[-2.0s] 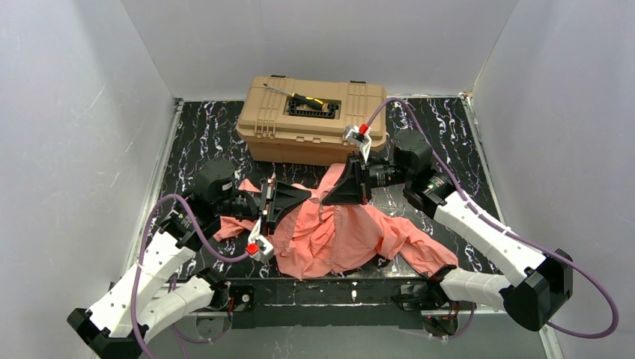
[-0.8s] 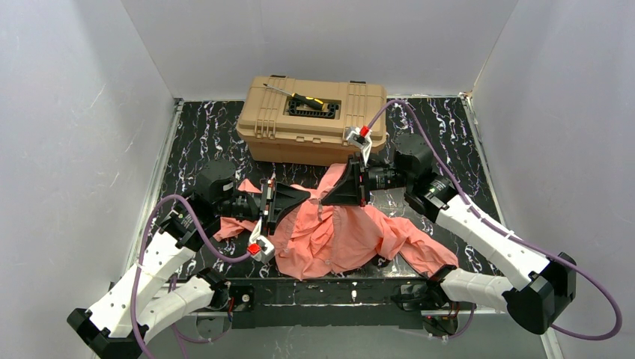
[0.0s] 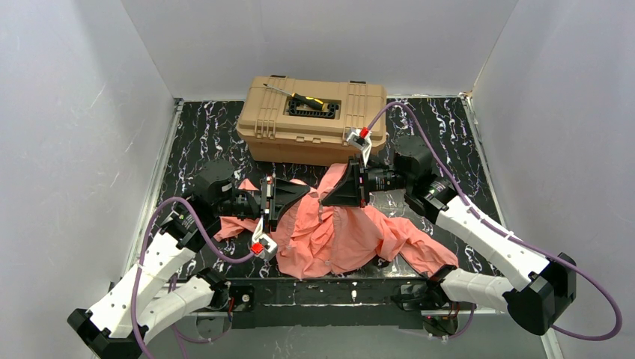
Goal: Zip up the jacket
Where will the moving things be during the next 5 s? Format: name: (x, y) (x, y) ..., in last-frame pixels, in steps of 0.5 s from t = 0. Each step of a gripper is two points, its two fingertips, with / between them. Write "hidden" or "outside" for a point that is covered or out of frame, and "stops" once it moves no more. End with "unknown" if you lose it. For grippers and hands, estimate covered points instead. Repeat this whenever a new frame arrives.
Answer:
robot's left gripper: (310, 189)/(309, 190) (310, 191)/(309, 192) (309, 192)/(309, 193) (309, 193)/(309, 195) (309, 190)/(308, 191) (309, 190)/(308, 191) (308, 192)/(308, 193) (306, 200)/(306, 202) (306, 218)/(303, 239) (315, 216)/(319, 233) (313, 223)/(316, 236)
robot's right gripper: (322, 201)/(322, 201) (321, 201)/(321, 201) (319, 200)/(319, 200) (319, 200)/(319, 200) (319, 201)/(319, 201) (318, 200)/(318, 200) (318, 198)/(318, 198) (325, 198)/(325, 198) (332, 207)/(332, 207) stops

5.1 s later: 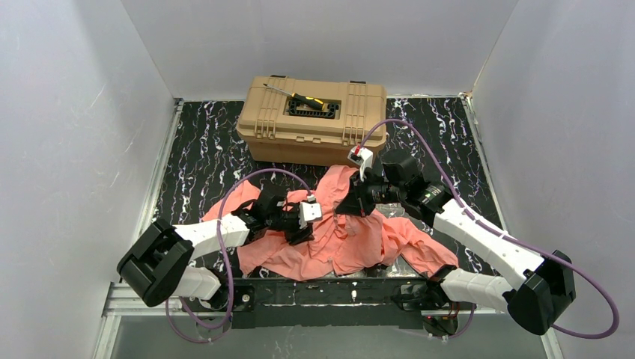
robot's left gripper: (312, 224)/(314, 238) (312, 229)/(313, 232) (312, 201)/(313, 204) (304, 189)/(305, 191) (306, 195)/(307, 197) (308, 196)/(309, 199) (308, 196)/(309, 199) (308, 196)/(310, 199) (309, 198)/(310, 201) (310, 202)/(311, 205) (309, 205)/(310, 208)
robot's right gripper: (336, 210)/(336, 210) (336, 209)/(336, 209) (332, 208)/(332, 208) (326, 199)/(326, 199) (320, 200)/(320, 200) (318, 207)/(318, 207) stops

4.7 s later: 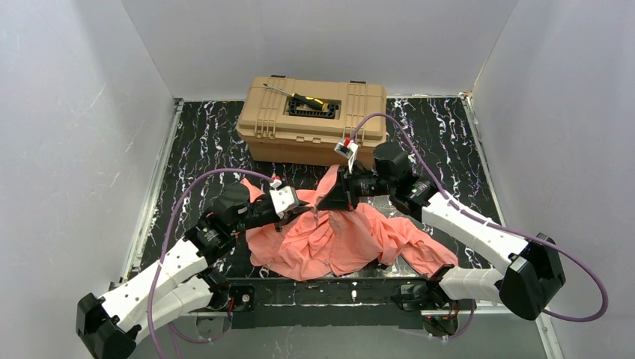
robot's left gripper: (310, 205)/(311, 208) (310, 208)/(311, 211) (315, 232)/(315, 237) (320, 234)/(320, 245) (317, 240)/(317, 241) (315, 176)/(316, 178) (312, 182)/(312, 184) stops
robot's right gripper: (317, 206)/(317, 206) (327, 214)/(327, 214) (337, 226)/(337, 226) (338, 226)/(338, 226) (340, 224)/(340, 224) (332, 214)/(332, 214) (323, 190)/(323, 190) (323, 193)/(323, 193) stops

